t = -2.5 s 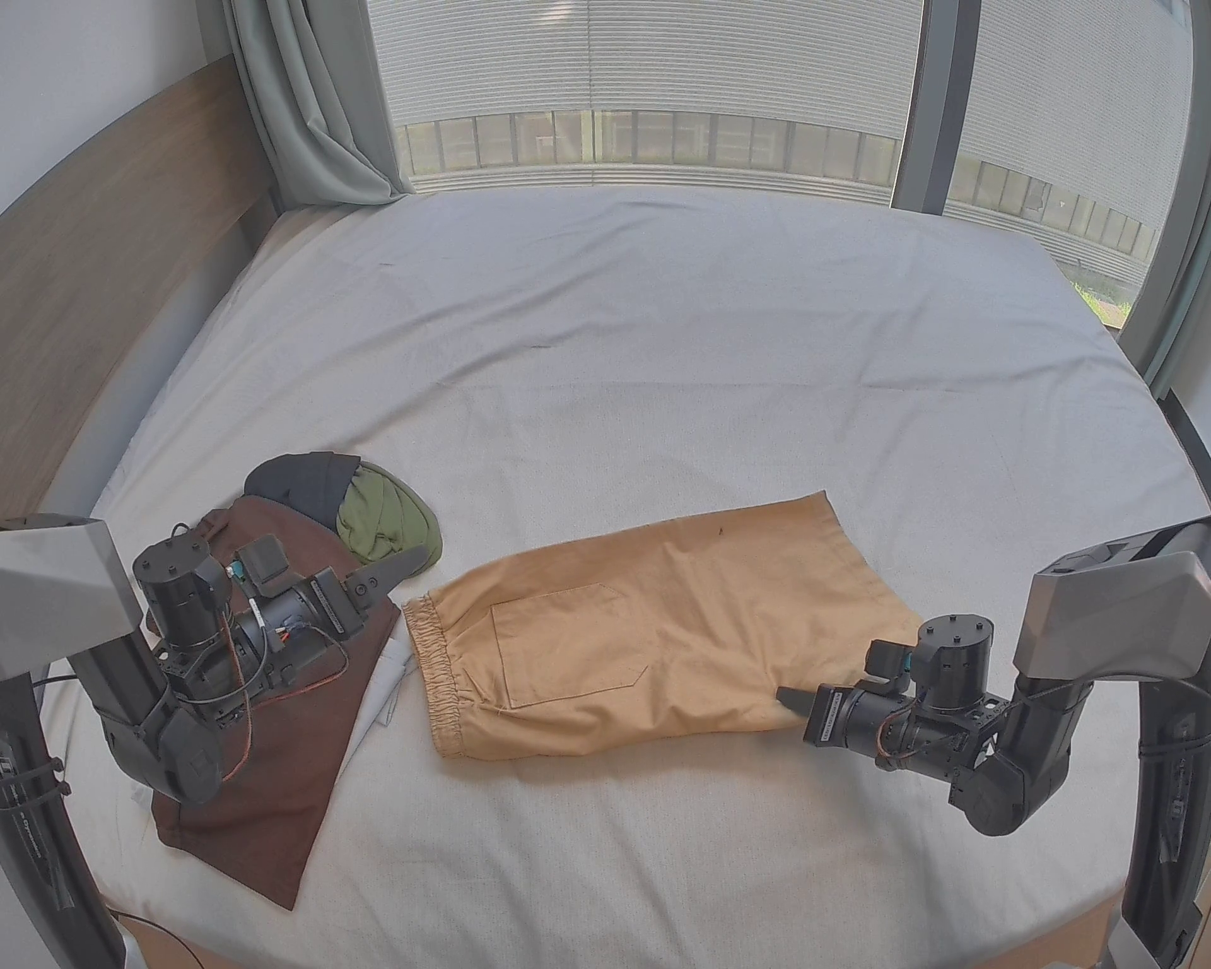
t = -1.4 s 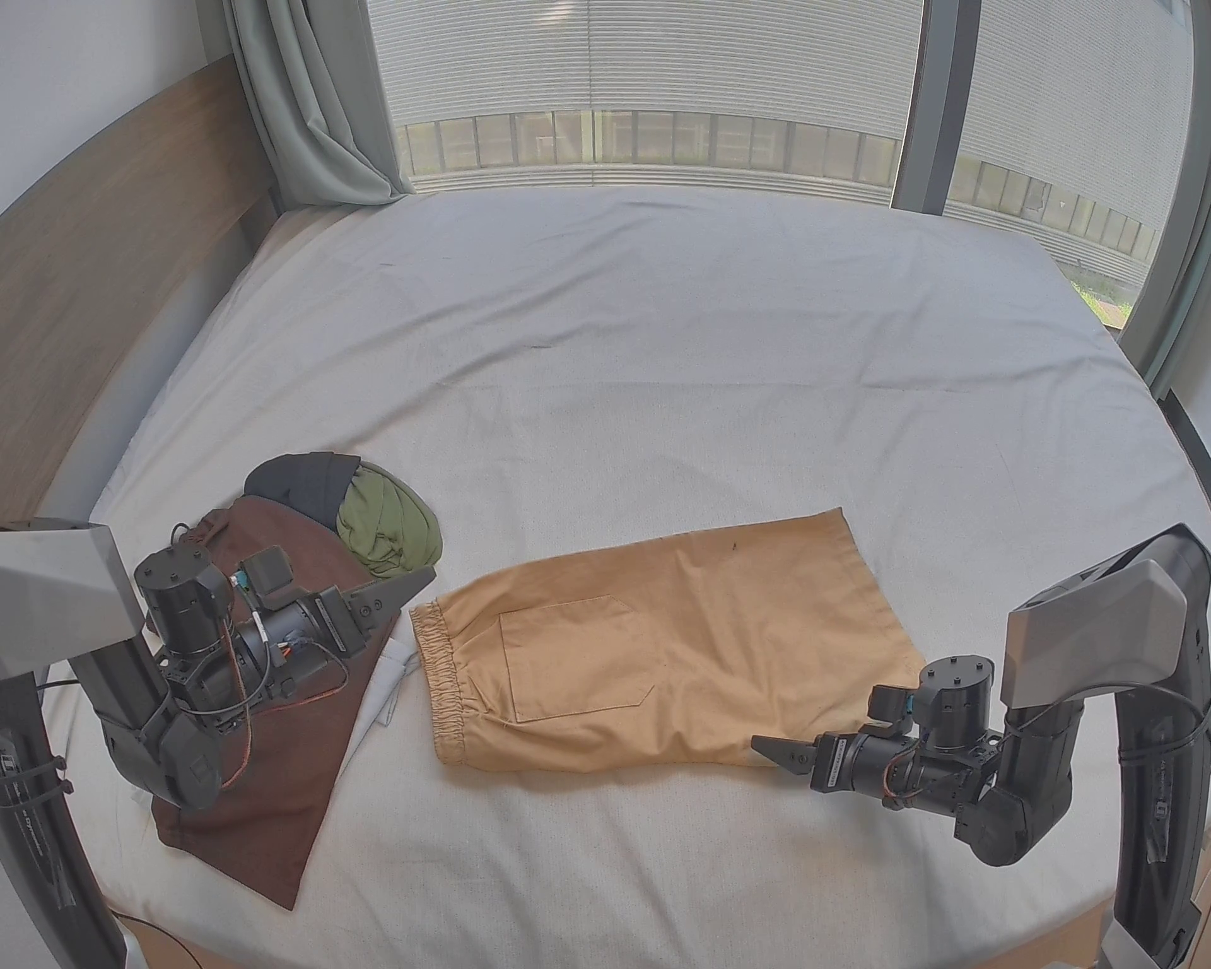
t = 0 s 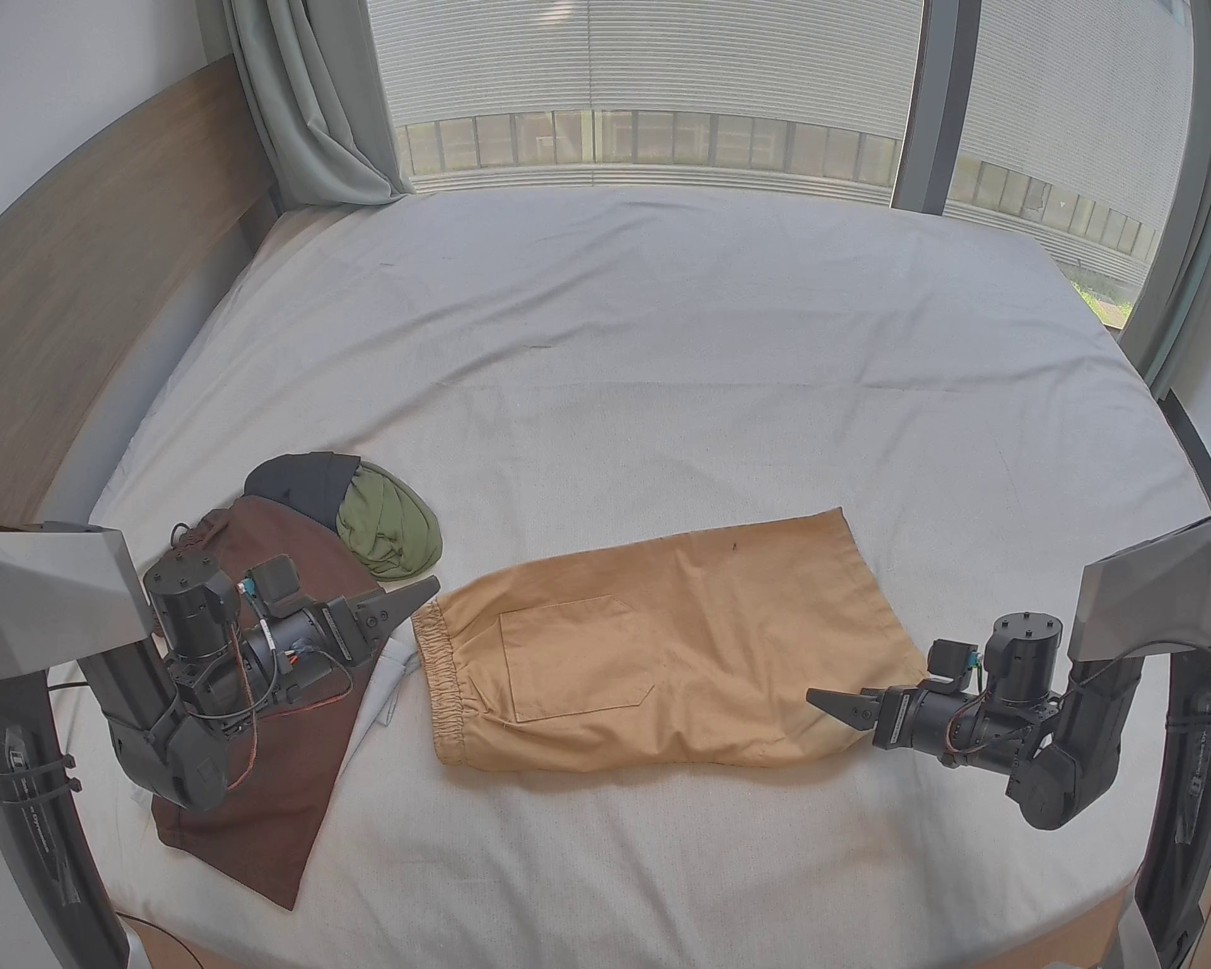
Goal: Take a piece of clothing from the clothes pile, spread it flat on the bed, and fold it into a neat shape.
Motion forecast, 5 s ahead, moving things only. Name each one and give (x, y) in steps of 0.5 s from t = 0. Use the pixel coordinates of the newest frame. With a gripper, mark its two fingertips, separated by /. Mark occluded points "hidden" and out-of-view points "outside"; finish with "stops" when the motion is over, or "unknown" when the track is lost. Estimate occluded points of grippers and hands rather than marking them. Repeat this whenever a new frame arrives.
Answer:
robot's left gripper: (385, 594)/(436, 587) (383, 597)/(433, 589) (381, 599)/(431, 593) (386, 619)/(437, 613) (395, 647)/(445, 640) (413, 685)/(464, 678) (437, 711)/(488, 702) (454, 708)/(496, 676) (461, 700)/(507, 666) (482, 689)/(490, 683) (479, 680)/(484, 676)
robot's right gripper: (811, 690)/(863, 688) (807, 699)/(860, 698) (792, 687)/(845, 680) (772, 689)/(826, 676) (769, 690)/(823, 677) (767, 694)/(821, 680) (765, 697)/(820, 683) (764, 699)/(818, 685) (764, 685)/(817, 671) (764, 685)/(819, 667) (769, 681)/(829, 657)

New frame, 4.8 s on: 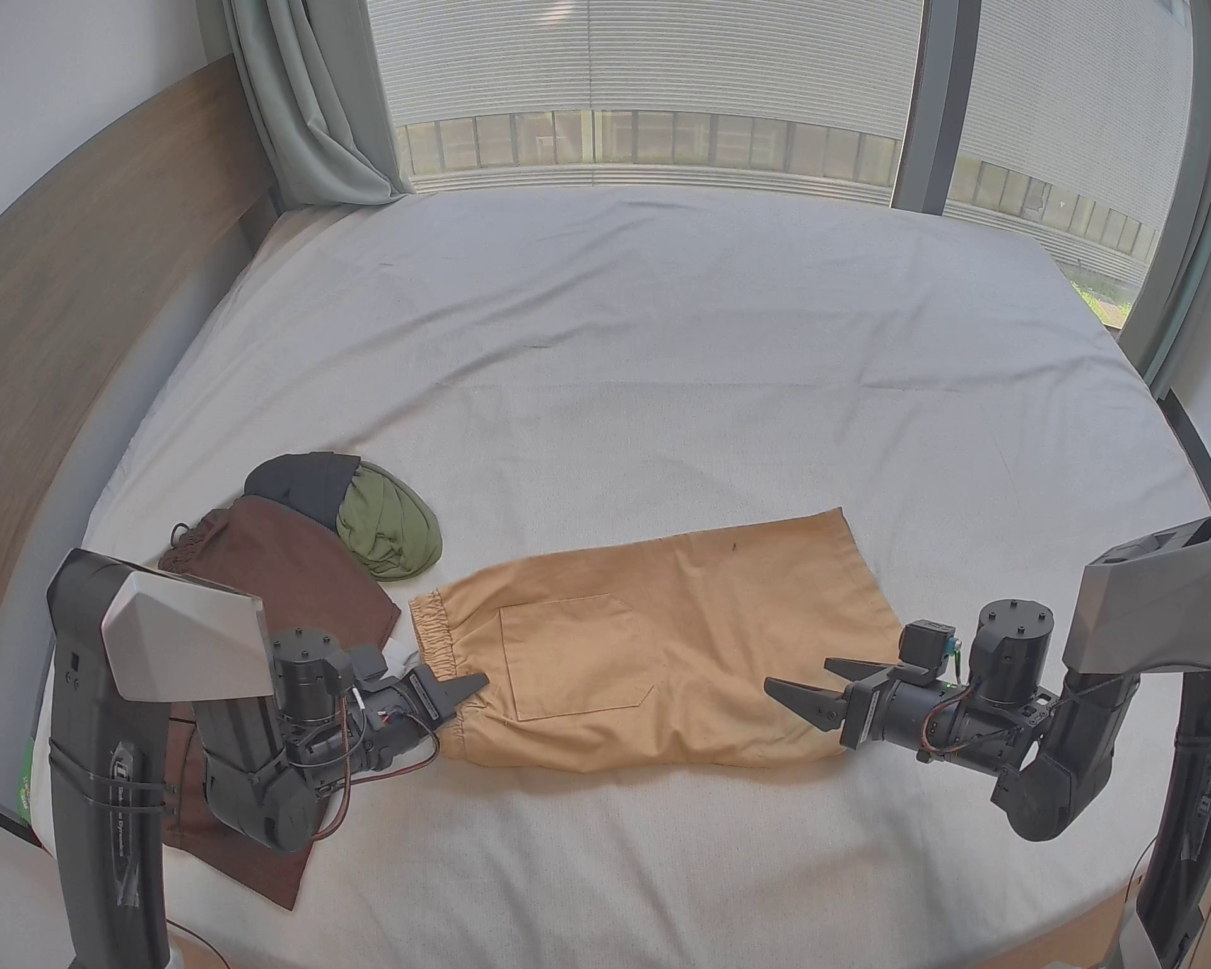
tan shorts: (668, 651) (661, 648) (644, 646) (613, 647) (589, 646) (596, 647) (612, 646) (626, 644) (642, 639) (657, 638) (671, 639)
robot's left gripper: (480, 685)/(486, 681) (476, 675)/(482, 671) (448, 668)/(454, 664) (414, 654)/(418, 650) (383, 641)/(386, 637) (404, 635)/(408, 631) (444, 618)/(449, 614) (481, 606)/(486, 602) (505, 592)/(510, 588) (553, 579)/(559, 575) (599, 590)/(604, 586)
robot's right gripper: (769, 679)/(827, 659) (769, 685)/(830, 657) (771, 686)/(831, 658) (770, 690)/(830, 662) (770, 691)/(830, 662) (768, 691)/(828, 662) (768, 689)/(828, 659) (771, 682)/(831, 652) (771, 679)/(832, 648) (773, 671)/(833, 641) (776, 655)/(836, 627)

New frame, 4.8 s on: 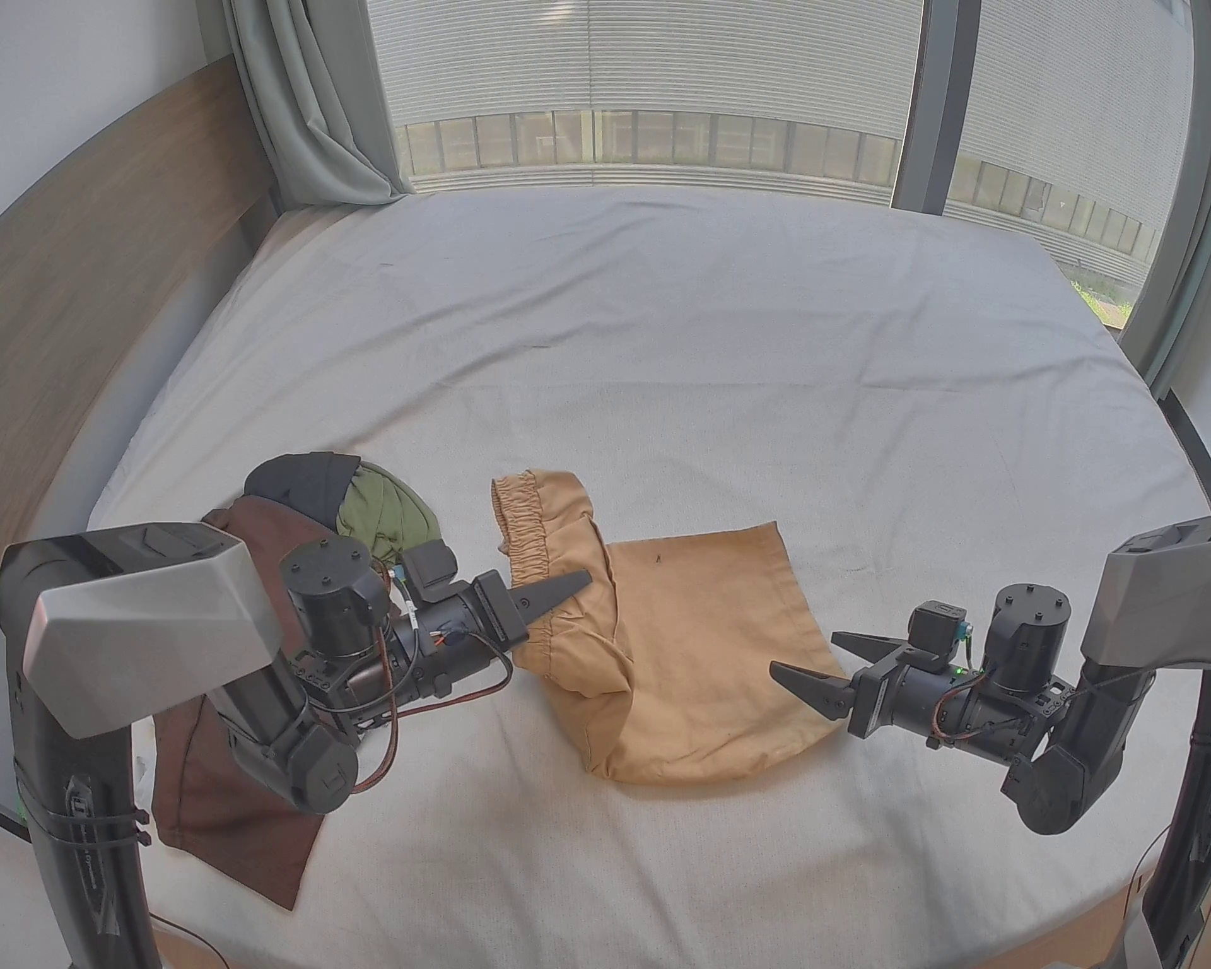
tan shorts: (666, 638) (679, 640) (687, 646) (694, 651) (699, 656) stops
robot's left gripper: (582, 584)/(587, 580) (625, 592)/(630, 587) (670, 606)/(674, 600) (691, 626)/(695, 621) (686, 628)/(694, 620) (675, 638)/(716, 604) (643, 633)/(690, 608) (553, 622)/(604, 602) (468, 576)/(516, 567) (425, 595)/(478, 618) (418, 587)/(473, 611)
robot's right gripper: (774, 662)/(834, 633) (777, 647)/(836, 621) (784, 634)/(843, 610) (789, 625)/(847, 604) (789, 624)/(847, 603) (789, 624)/(847, 602) (779, 635)/(836, 618) (753, 674)/(810, 661) (739, 706)/(797, 691) (736, 727)/(794, 712) (745, 638)/(799, 631)

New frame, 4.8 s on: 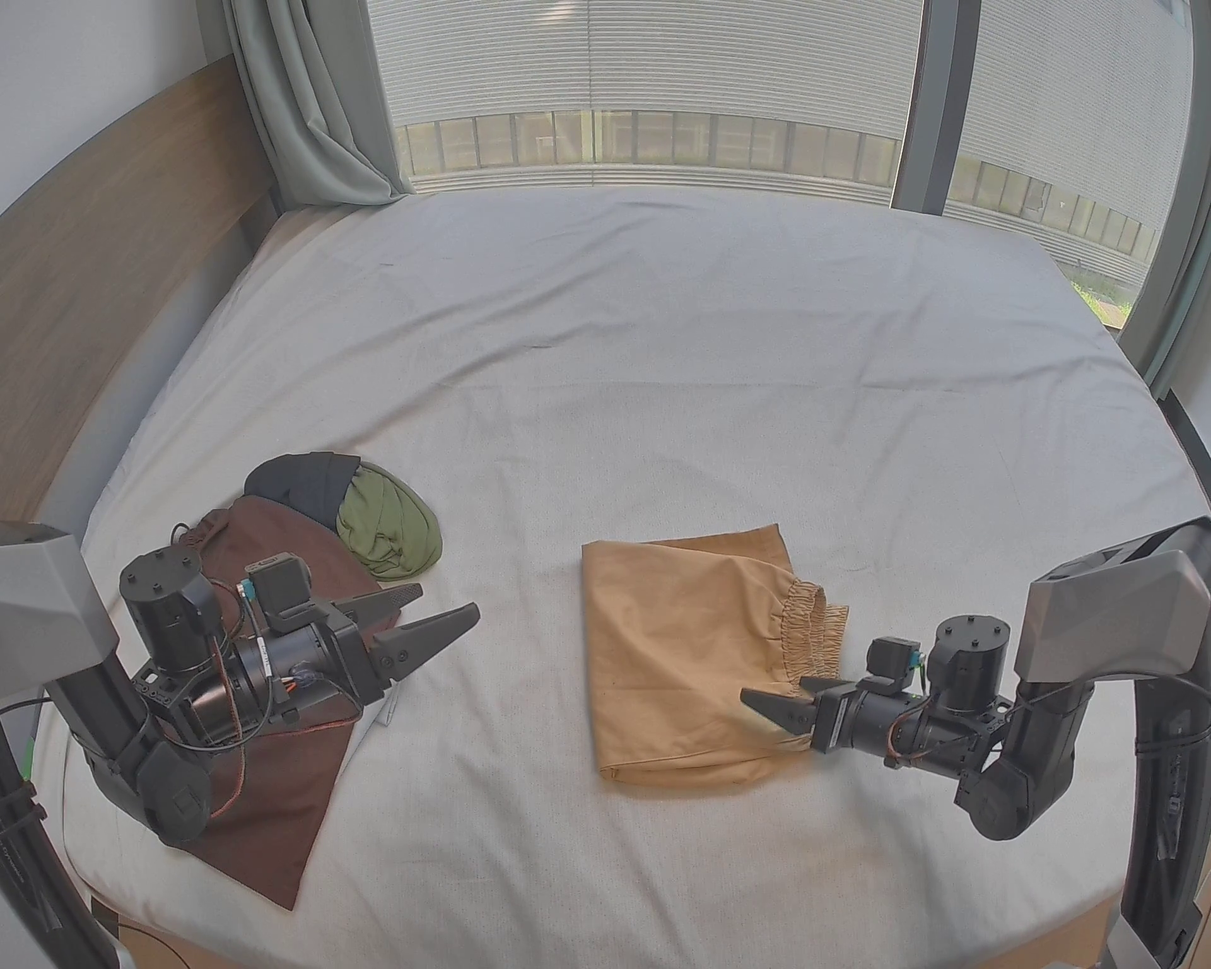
robot's left gripper: (420, 591)/(474, 615) (418, 583)/(474, 611) (419, 587)/(475, 614) (412, 589)/(471, 621) (366, 657)/(438, 713) (356, 657)/(428, 713) stops
robot's right gripper: (745, 687)/(801, 676) (738, 613)/(790, 608) (760, 600)/(812, 600) (779, 620)/(834, 611) (806, 652)/(863, 638) (792, 701)/(849, 686) (756, 713)/(809, 711) (750, 720)/(801, 718) (747, 720)/(798, 717) (771, 708)/(779, 707) (764, 703)/(771, 702)

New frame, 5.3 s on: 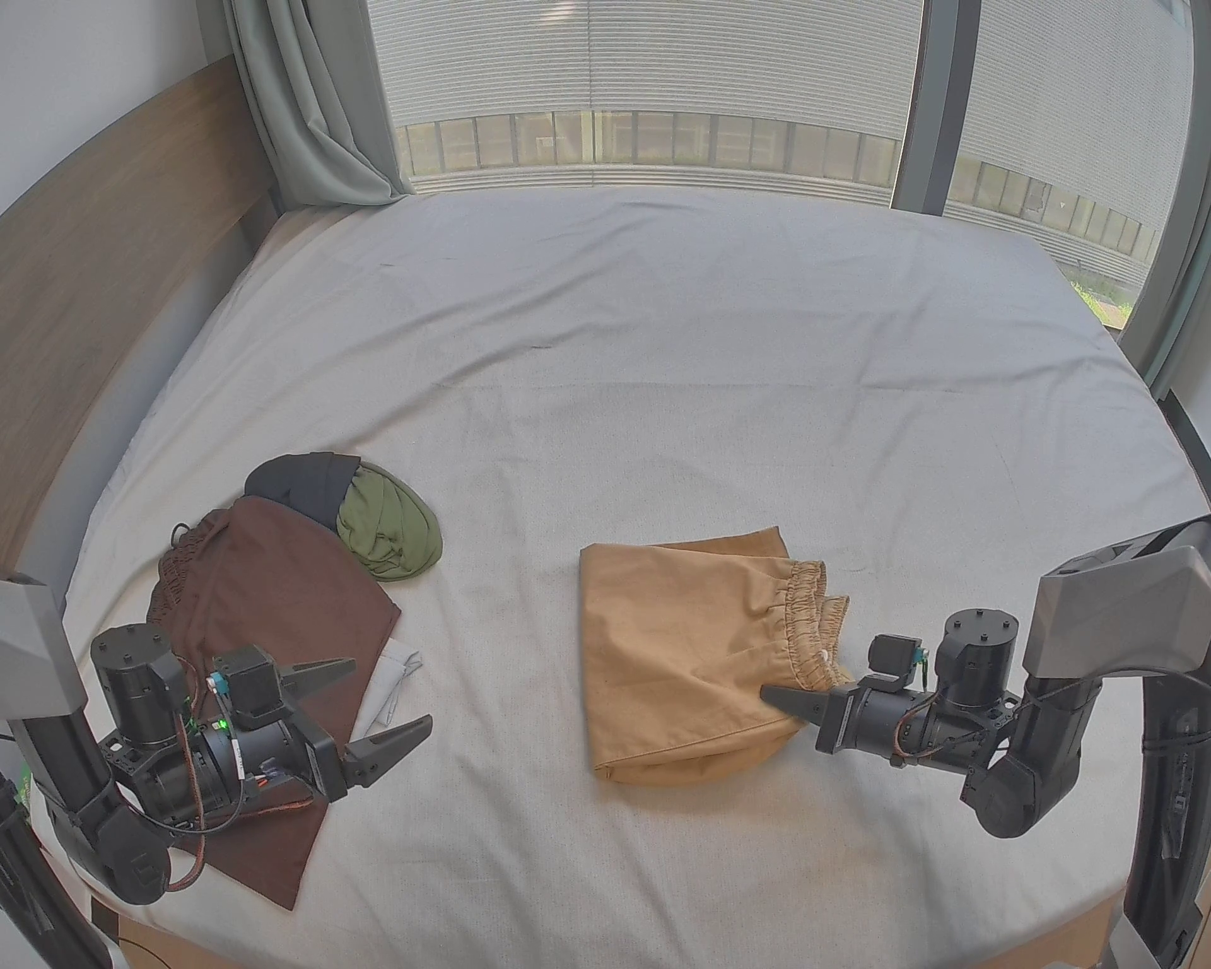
tan shorts: (702, 655) (702, 647) (698, 627) (694, 592) (683, 539) (671, 490) (664, 456) (662, 435) (661, 415) (659, 430) (658, 469)
robot's right gripper: (764, 687)/(771, 686) (765, 665)/(772, 664) (760, 642)/(767, 641) (752, 559)/(757, 560) (739, 494)/(742, 496) (724, 424)/(727, 427) (716, 413)/(720, 416) (710, 383)/(714, 387) (705, 365)/(709, 370) (710, 336)/(714, 341) (696, 412)/(700, 416)

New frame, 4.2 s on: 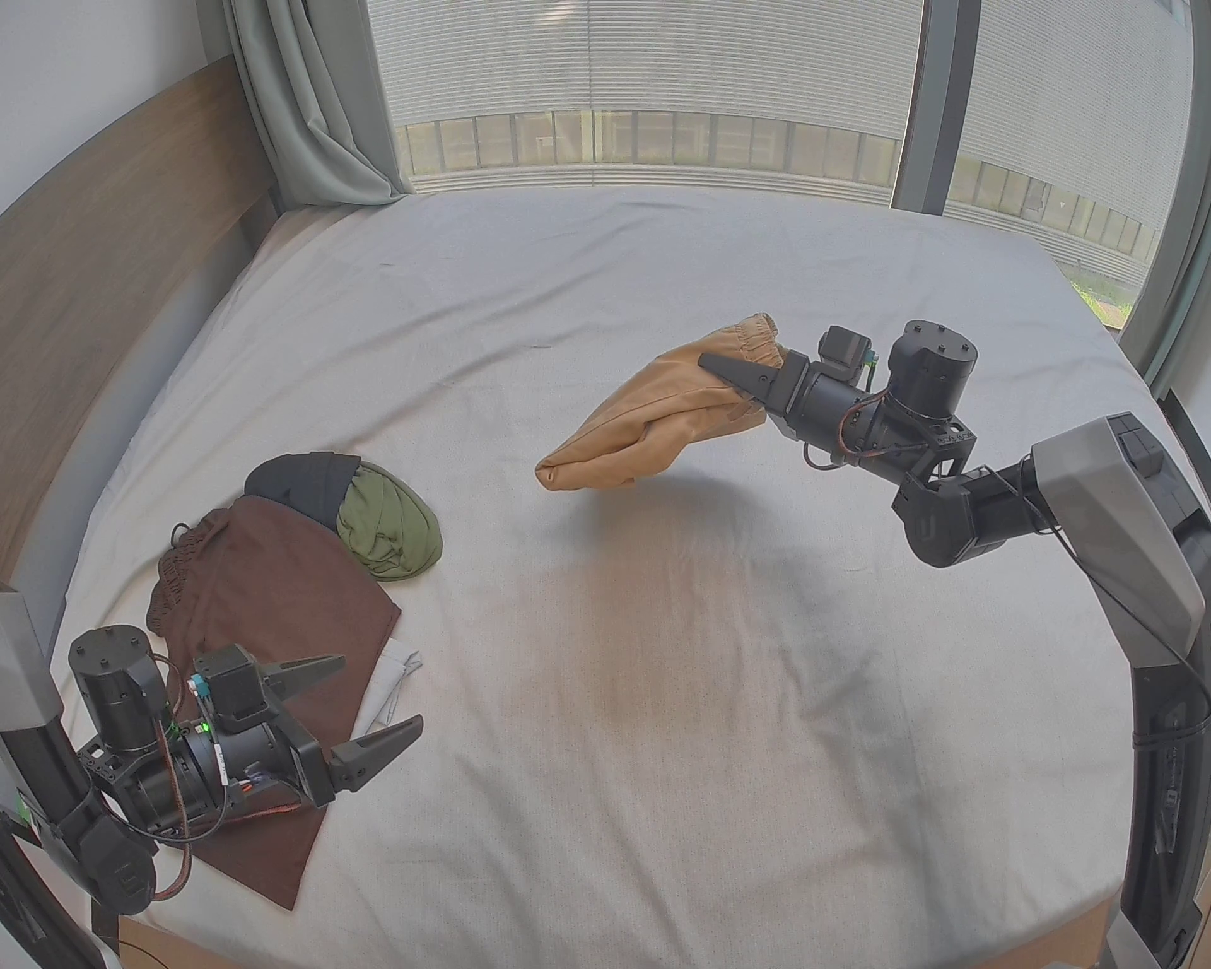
tan shorts: (660, 407) (659, 445) (657, 484) (658, 514) (664, 527) (667, 531) (668, 532) stops
robot's left gripper: (345, 664)/(418, 724) (344, 663)/(417, 724) (343, 661)/(416, 722) (341, 652)/(414, 713) (342, 645)/(415, 707) (341, 641)/(414, 704) (340, 636)/(414, 699) (339, 636)/(413, 699) (343, 641)/(415, 706) (354, 649)/(423, 719) (397, 667)/(463, 769)
robot's right gripper: (704, 356)/(709, 360) (704, 358)/(708, 363) (701, 458)/(706, 462) (710, 517)/(715, 521) (715, 542)/(720, 545) (716, 549)/(747, 571) (787, 487)/(813, 513) (738, 466)/(765, 489) (706, 533)/(740, 546) (709, 536)/(742, 547) (755, 477)/(793, 473)

